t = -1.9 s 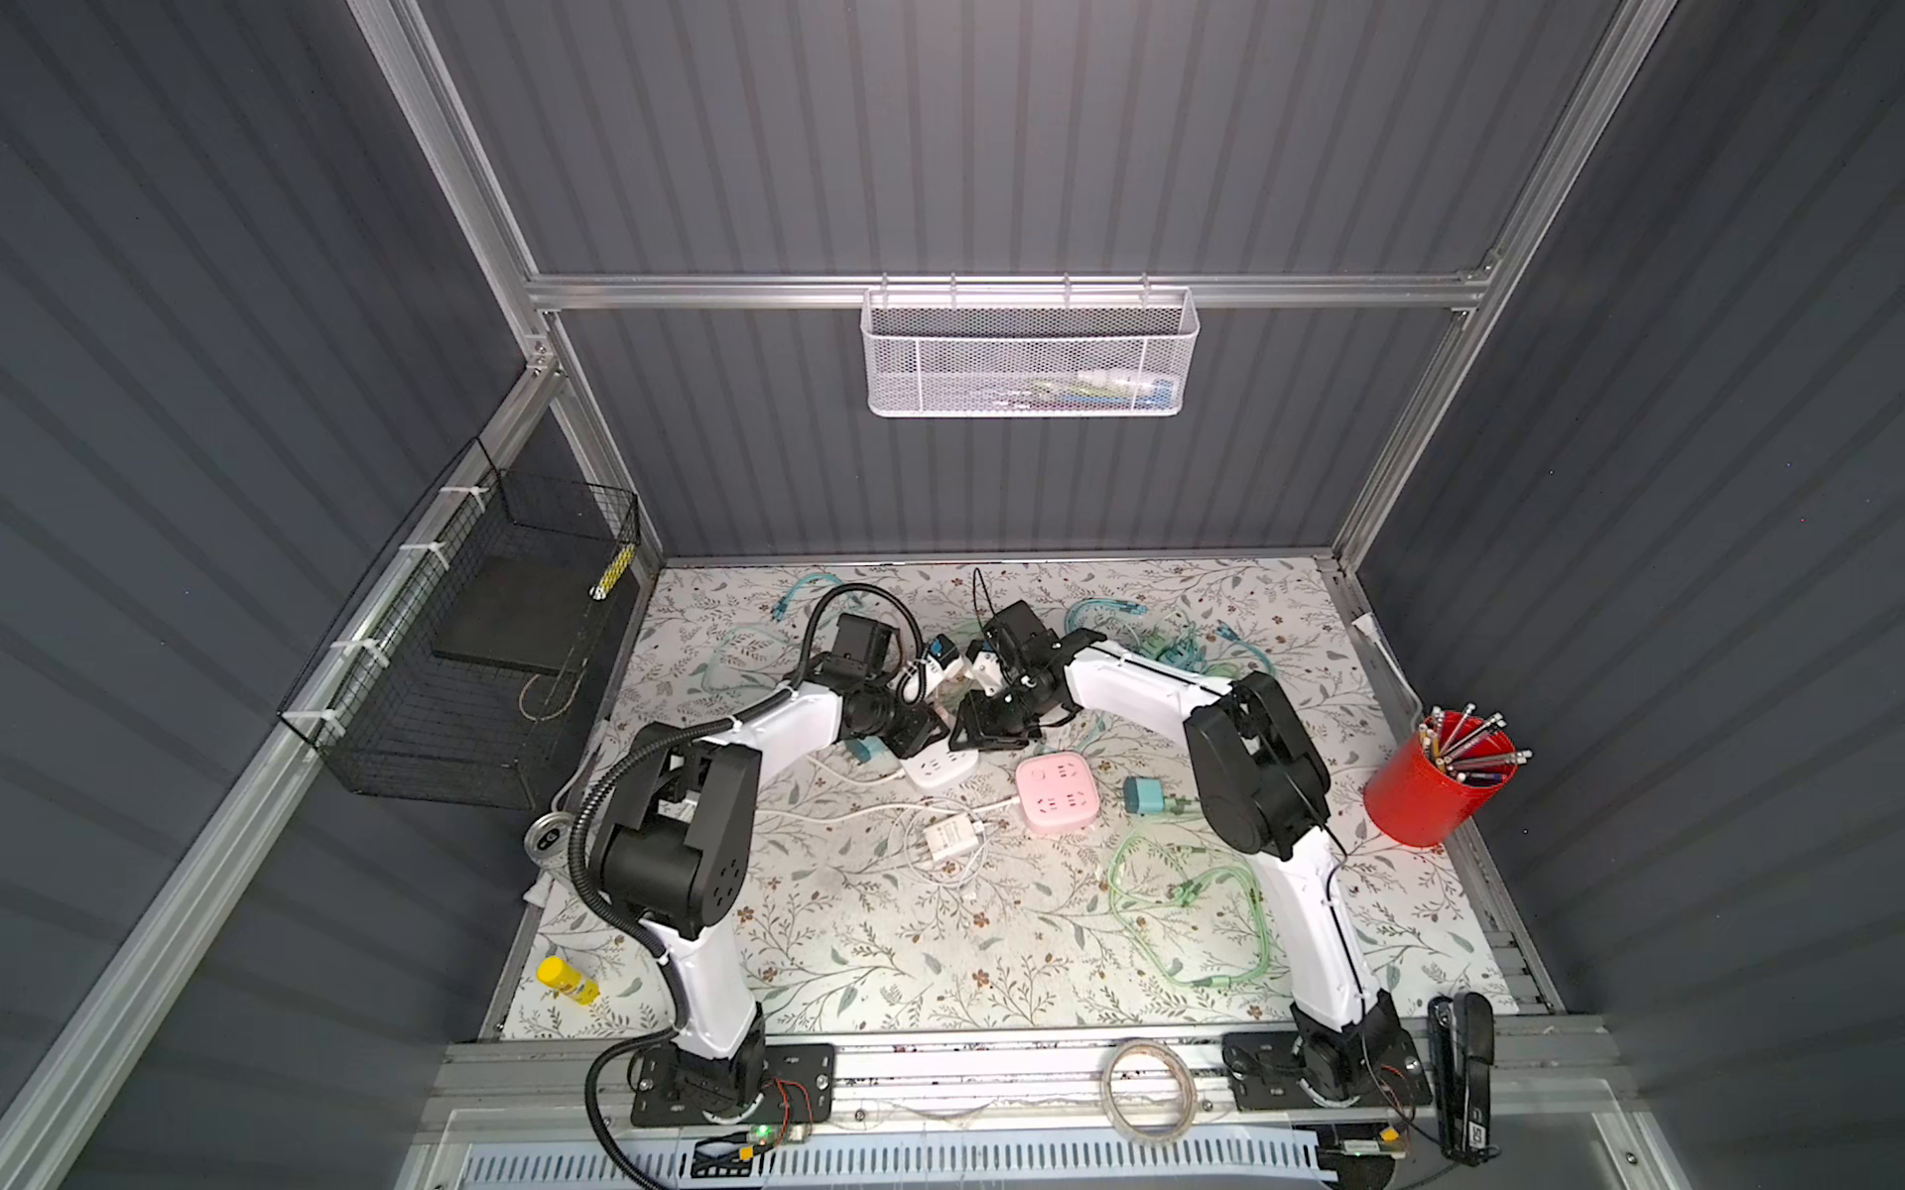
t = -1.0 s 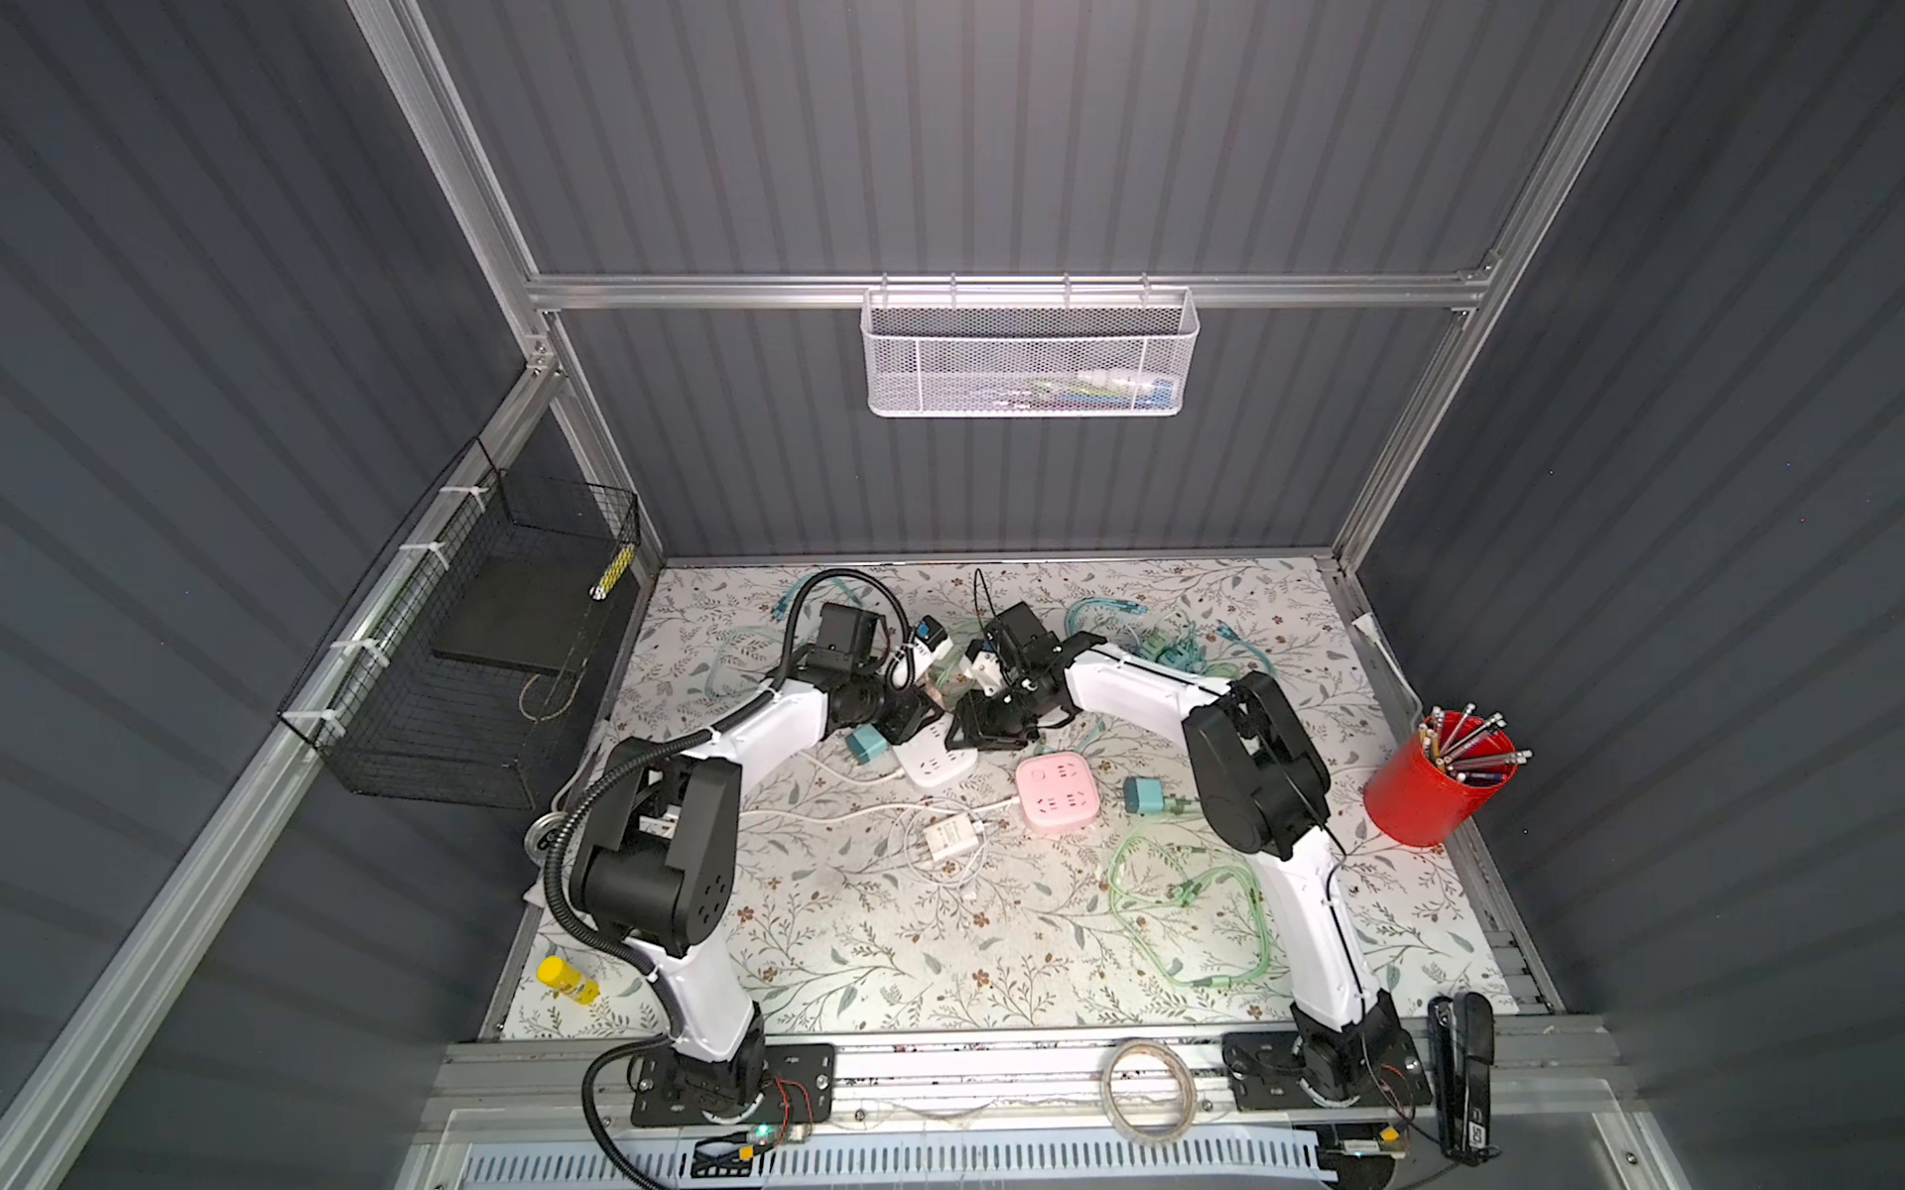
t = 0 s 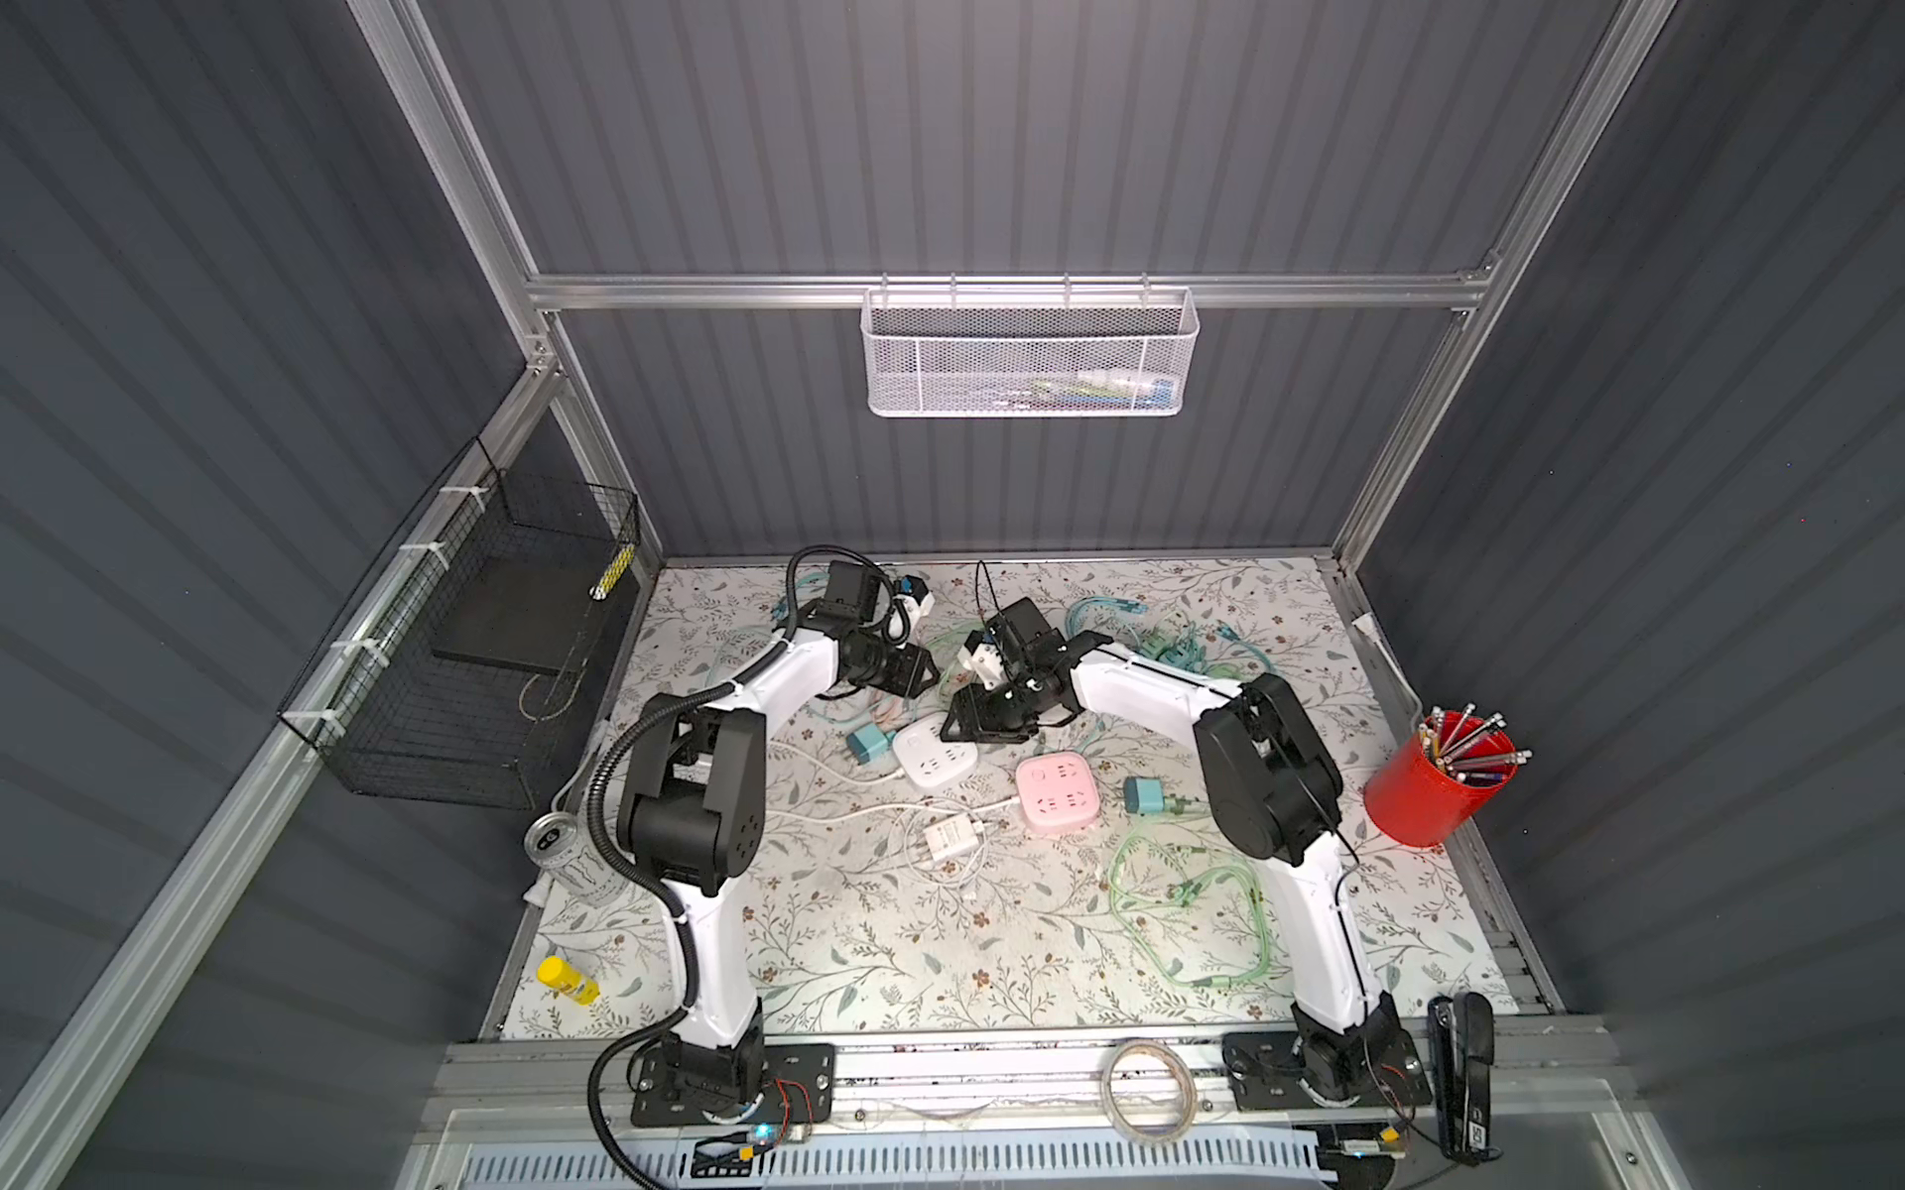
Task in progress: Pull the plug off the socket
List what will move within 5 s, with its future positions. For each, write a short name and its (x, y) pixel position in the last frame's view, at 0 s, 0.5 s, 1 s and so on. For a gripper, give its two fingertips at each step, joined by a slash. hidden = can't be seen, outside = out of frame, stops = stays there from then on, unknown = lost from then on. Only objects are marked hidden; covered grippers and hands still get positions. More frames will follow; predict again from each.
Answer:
robot's left gripper: (913, 671)/(936, 678) (910, 690)/(933, 696) (911, 688)/(934, 691) (907, 688)/(934, 692) (900, 681)/(937, 687) (886, 683)/(941, 692) (897, 665)/(956, 680) (957, 637)/(1016, 662) (1048, 634)/(1104, 667) (1085, 646)/(1142, 681) (1083, 650)/(1142, 678)
robot's right gripper: (941, 737)/(972, 739) (941, 728)/(973, 729) (946, 717)/(978, 717) (953, 720)/(986, 720) (955, 720)/(988, 720) (962, 710)/(999, 710) (997, 684)/(1056, 681) (1077, 670)/(1144, 675) (1173, 672)/(1240, 691) (1194, 705)/(1257, 734) (1207, 708)/(1266, 741)

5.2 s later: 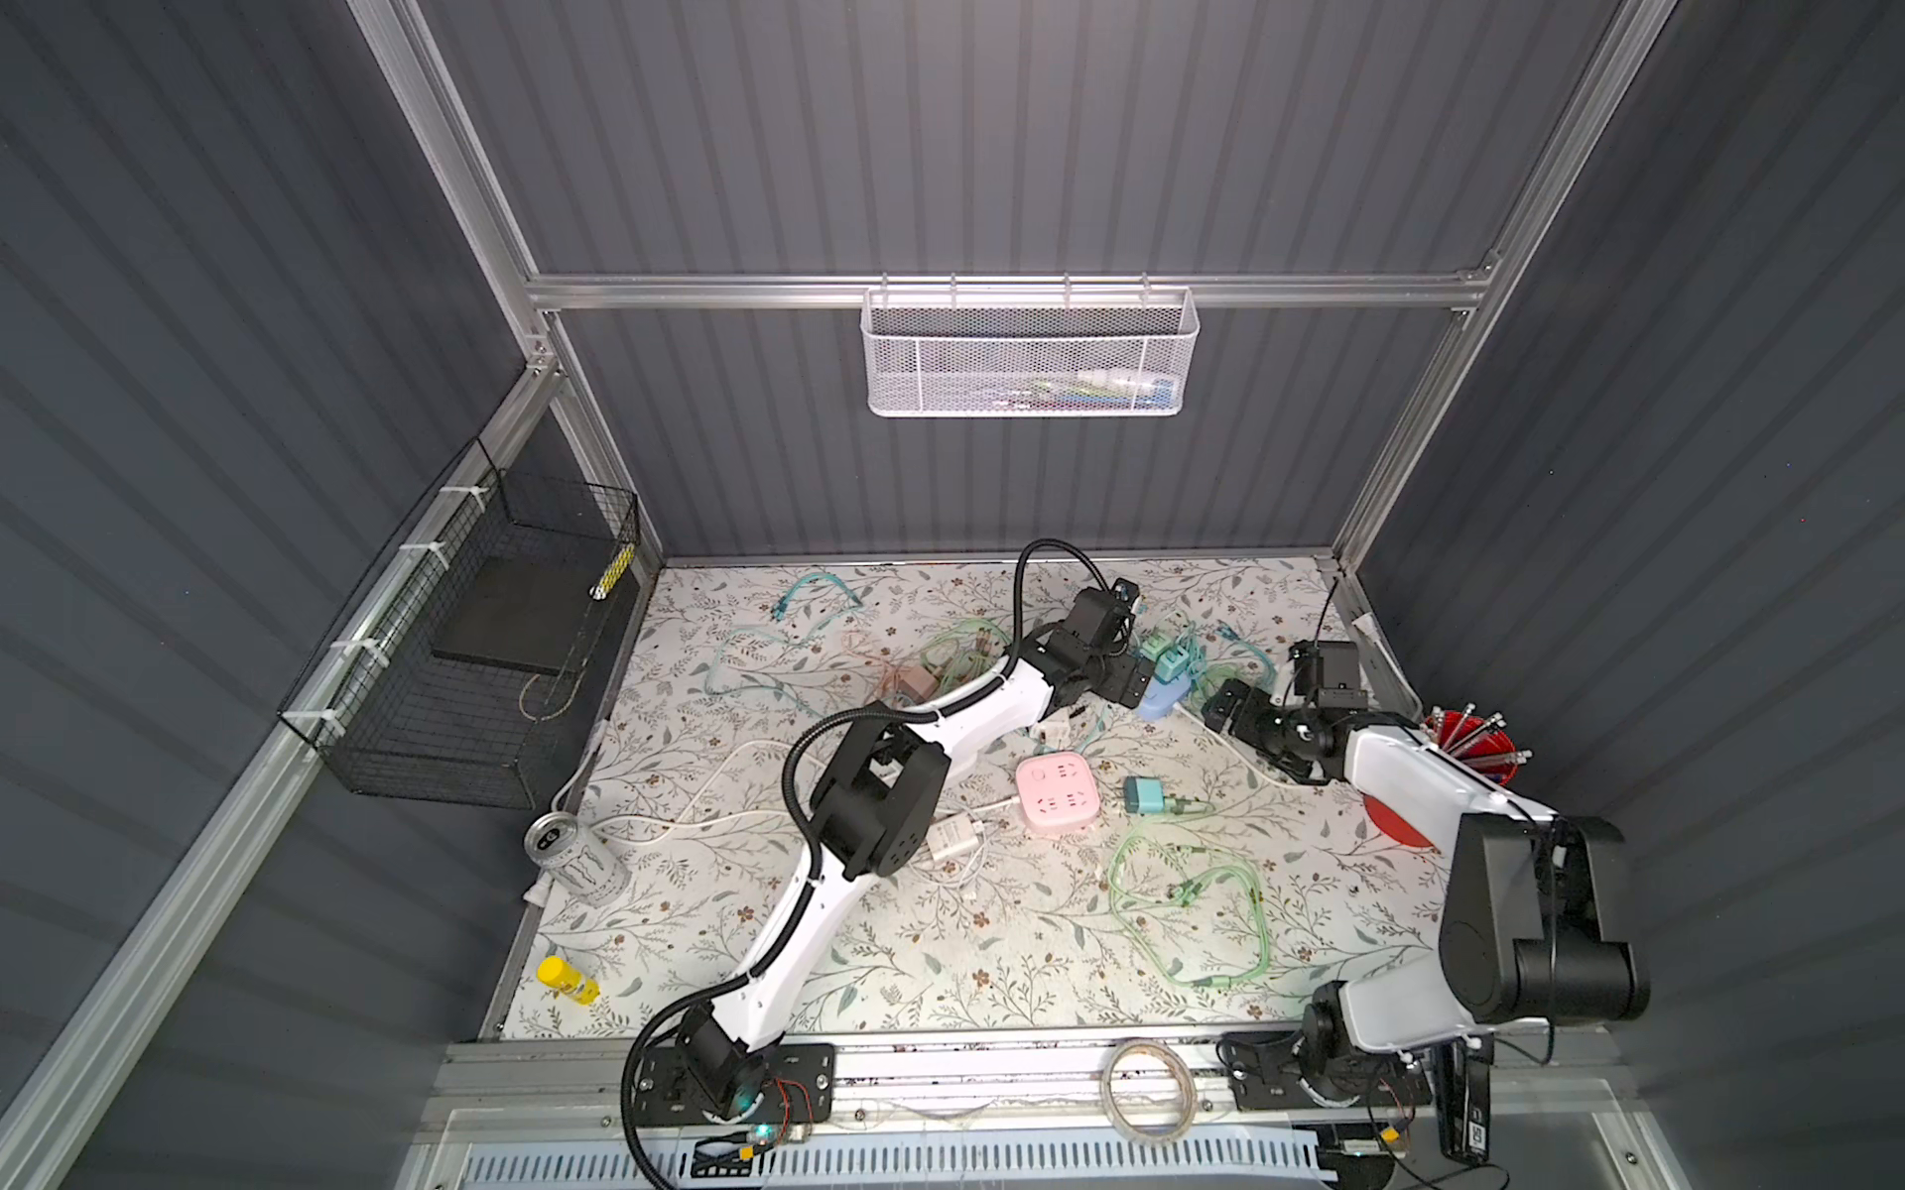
robot's left gripper: (1088, 645)/(1146, 673) (1111, 654)/(1153, 678) (1131, 671)/(1149, 682) (1133, 679)/(1148, 689) (1138, 692)/(1153, 702) stops
robot's right gripper: (1206, 710)/(1264, 743) (1204, 709)/(1260, 743) (1195, 718)/(1239, 747) (1187, 716)/(1222, 743) (1178, 715)/(1208, 740) stops

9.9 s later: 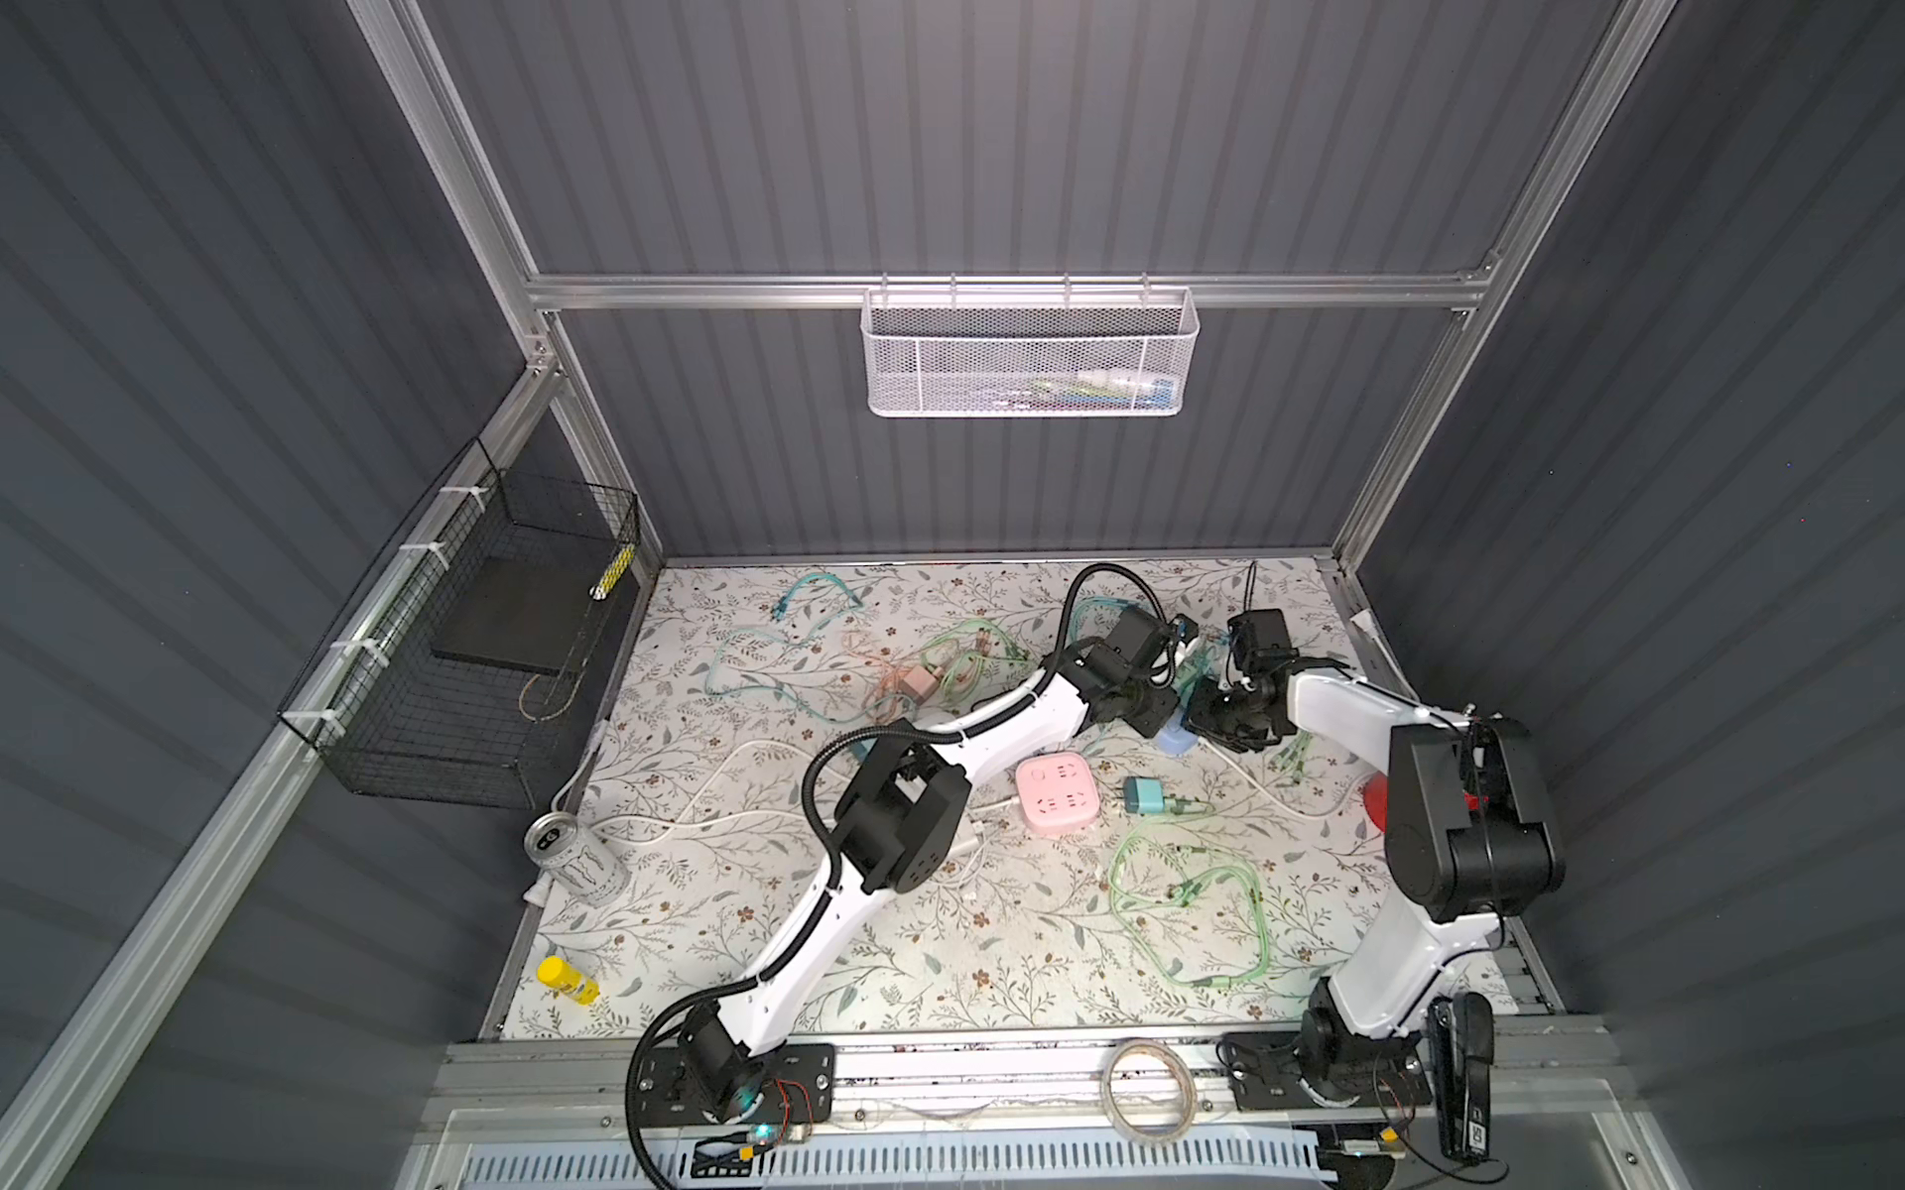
teal plug: (1176, 696) hidden (1131, 675) (1125, 661) (1125, 669) (1120, 678) (1117, 681) stops
robot's left gripper: (1157, 694)/(1172, 705) (1164, 691)/(1178, 703) (1126, 659)/(1142, 666) (1118, 652)/(1133, 656) (1119, 665)/(1139, 666) (1111, 673)/(1135, 672) (1096, 679)/(1133, 678) (1083, 676)/(1124, 674) (1081, 657)/(1124, 655) (1058, 643)/(1102, 643) (1046, 644)/(1088, 648)
robot's right gripper: (1182, 724)/(1205, 734) (1178, 722)/(1204, 733) (1170, 721)/(1203, 735) (1169, 701)/(1213, 715) (1181, 699)/(1230, 711) (1183, 701)/(1231, 712) (1185, 701)/(1234, 711) (1185, 700)/(1235, 711) (1187, 700)/(1237, 711) (1193, 699)/(1243, 711) (1200, 694)/(1252, 701)

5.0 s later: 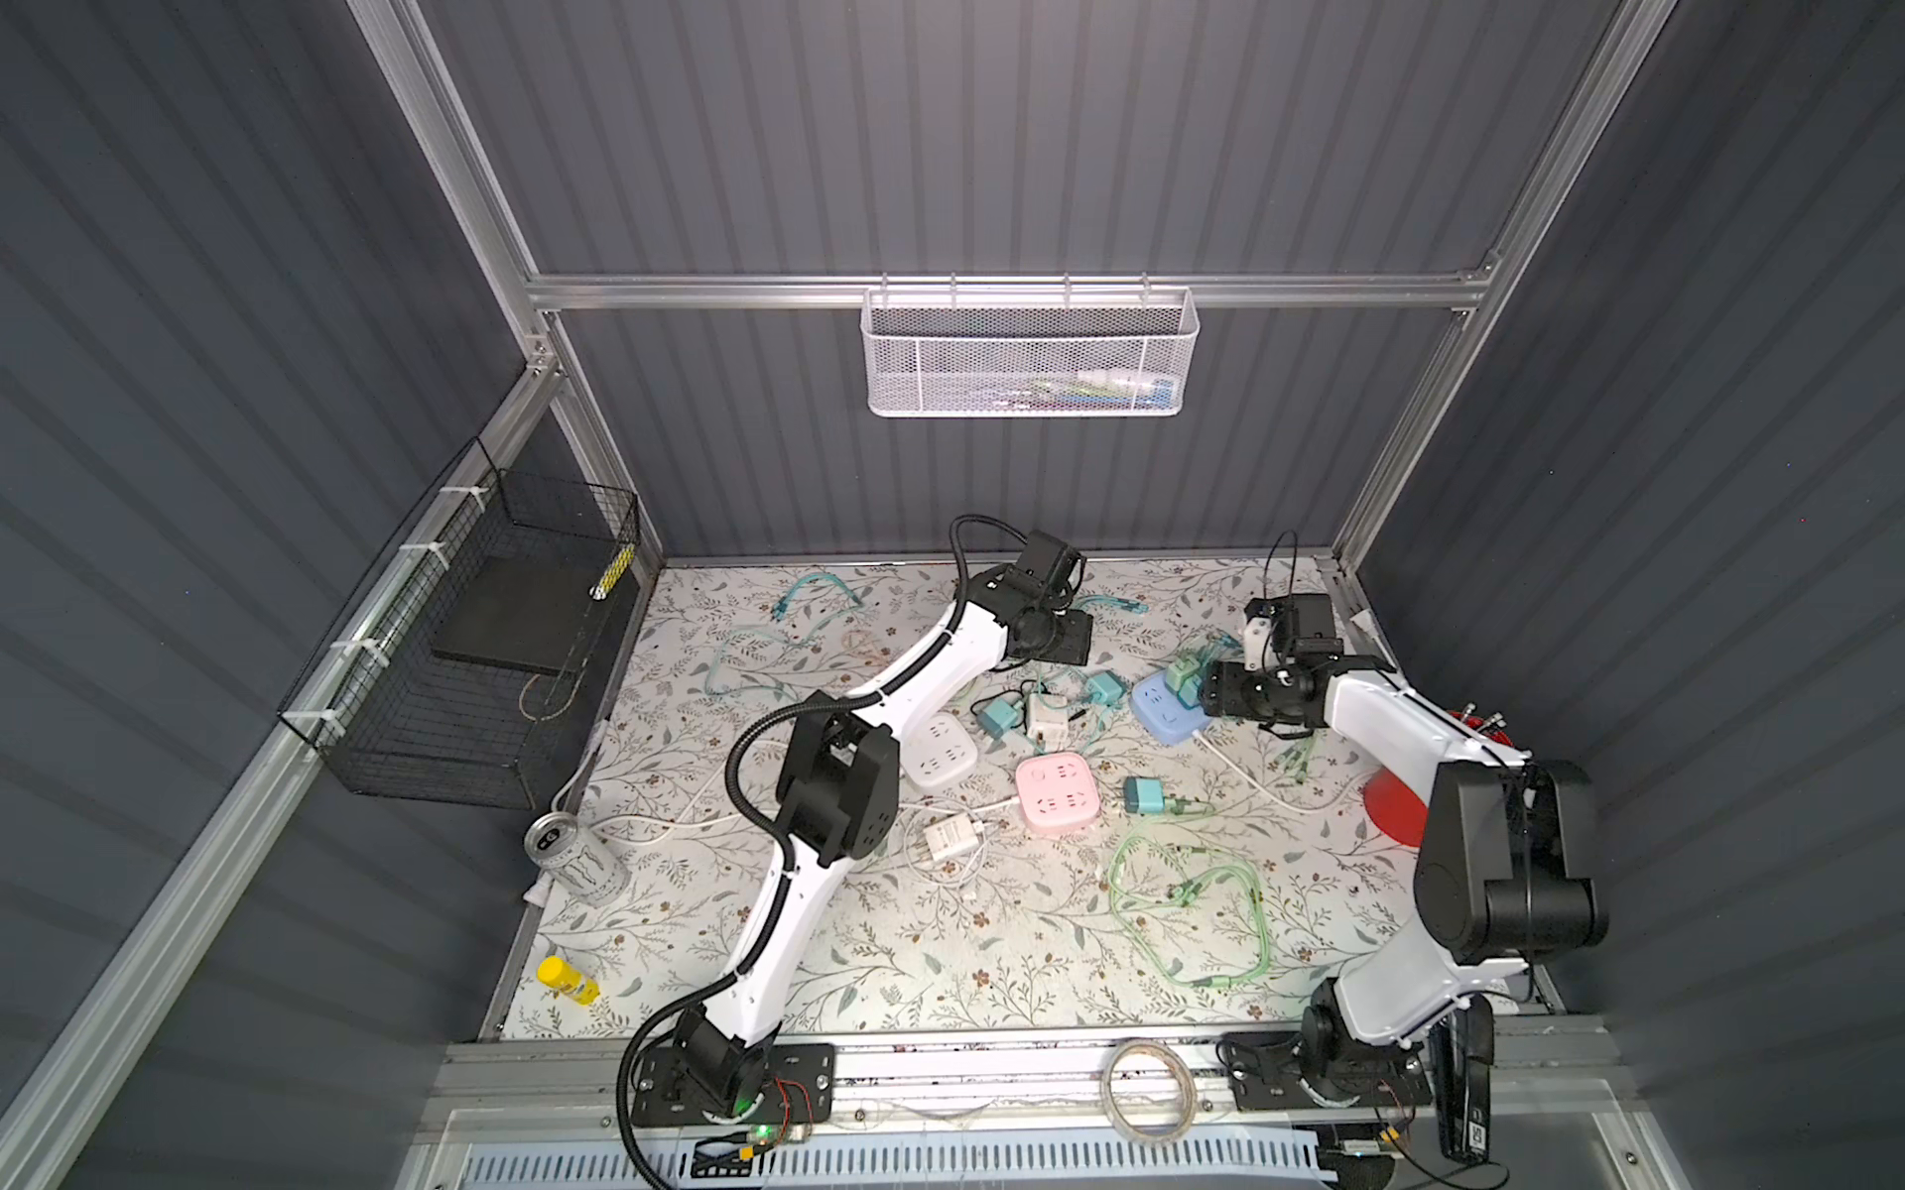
robot's left gripper: (1047, 642)/(1089, 647) (1086, 648)/(1132, 657) (1091, 654)/(1139, 664) (1087, 664)/(1134, 675) (1087, 664)/(1134, 675) (1097, 681)/(1141, 697) (1096, 694)/(1139, 714) stops
robot's right gripper: (1200, 694)/(1252, 700) (1191, 685)/(1235, 677) (1183, 692)/(1219, 682) (1176, 700)/(1203, 691) (1166, 704)/(1189, 694) (1163, 710)/(1186, 700) (1165, 710)/(1189, 700) (1165, 714)/(1189, 704) (1164, 713)/(1187, 702) (1163, 711)/(1187, 700) (1168, 697)/(1193, 687)

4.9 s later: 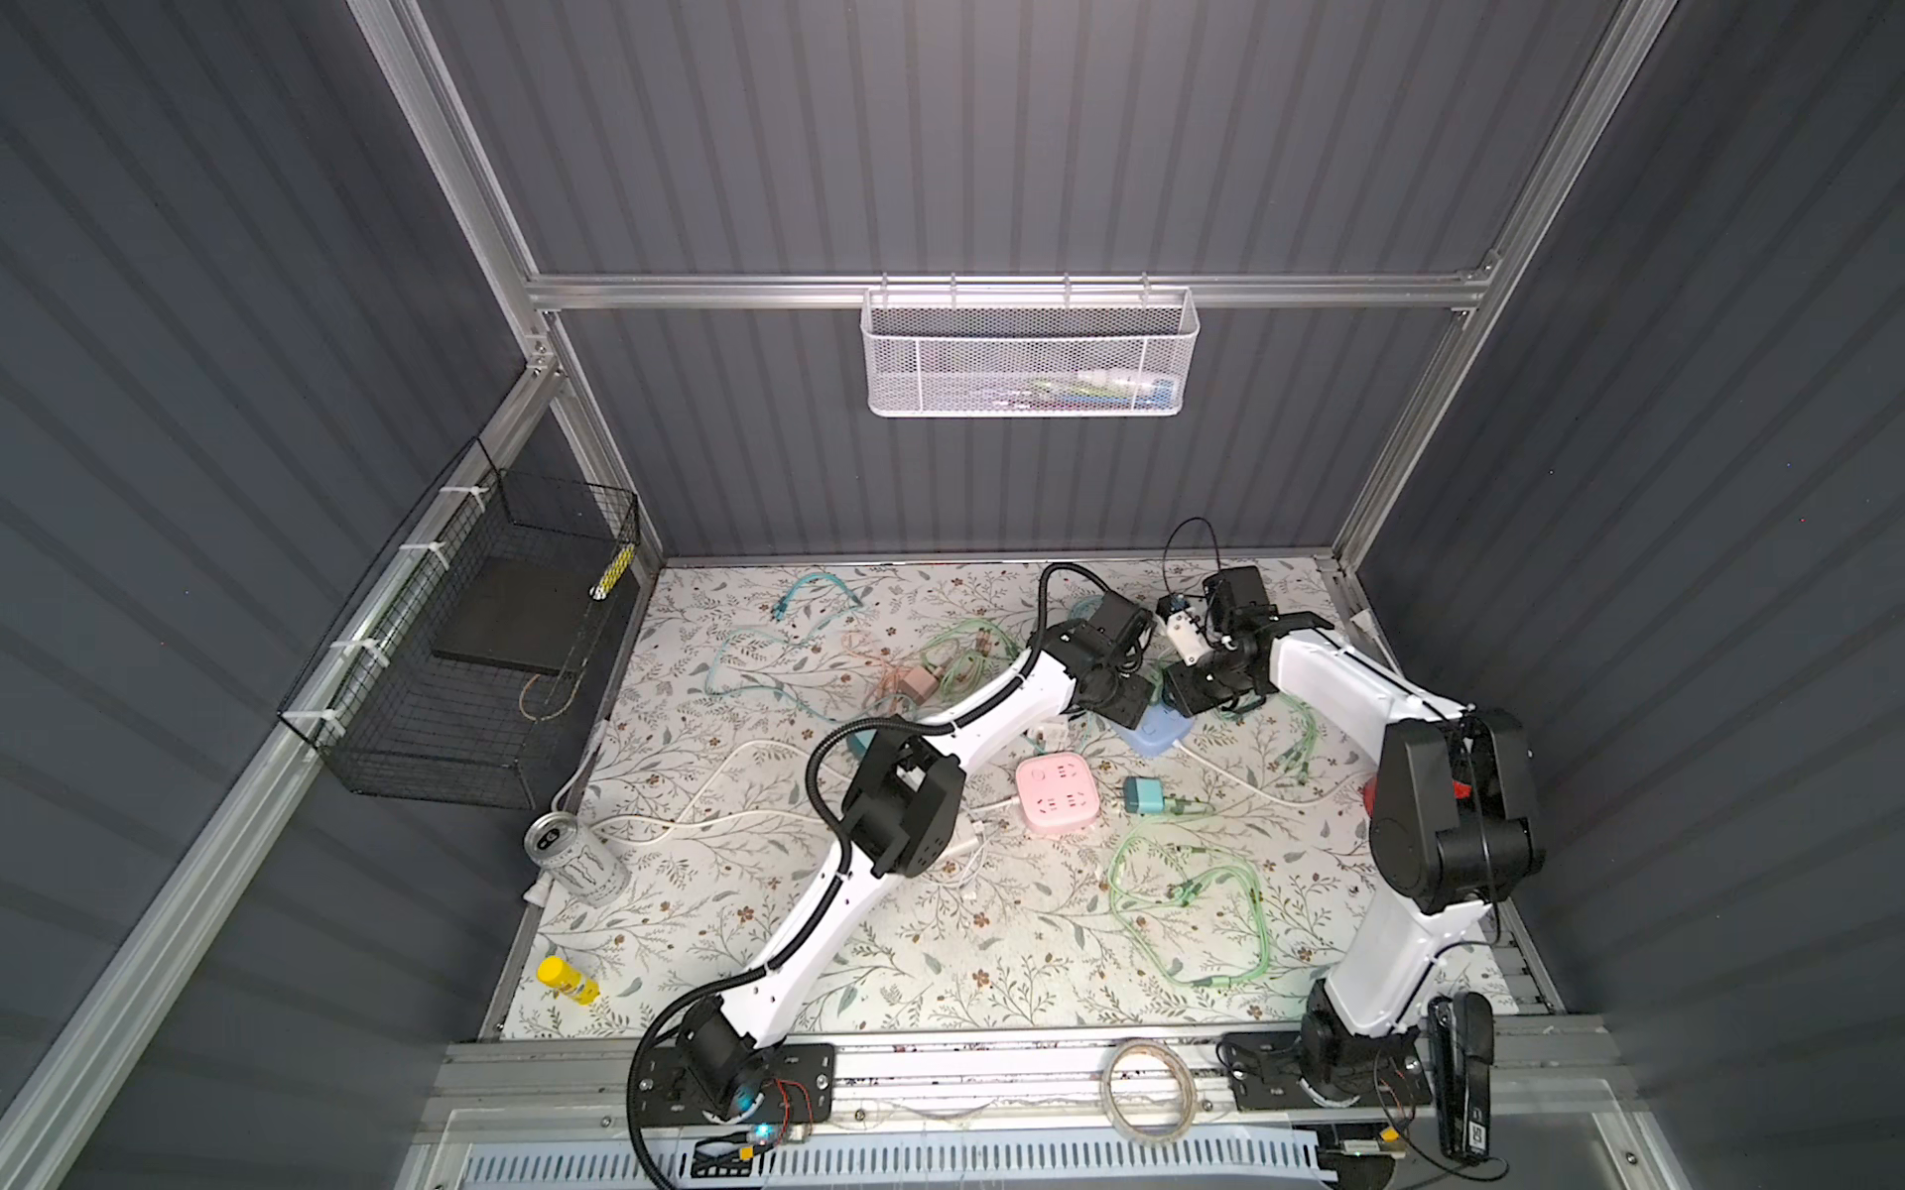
teal plug: (1173, 687) (1182, 687) (1202, 687) (1217, 708) (1225, 722) stops
robot's right gripper: (1166, 699)/(1190, 689) (1176, 695)/(1202, 687) (1198, 692)/(1224, 690) (1213, 715)/(1241, 717) (1223, 733)/(1252, 736) (1225, 731)/(1254, 734) (1220, 729)/(1255, 733) (1214, 715)/(1256, 722) (1215, 704)/(1258, 711) (1210, 702)/(1250, 708) (1204, 711)/(1237, 715)

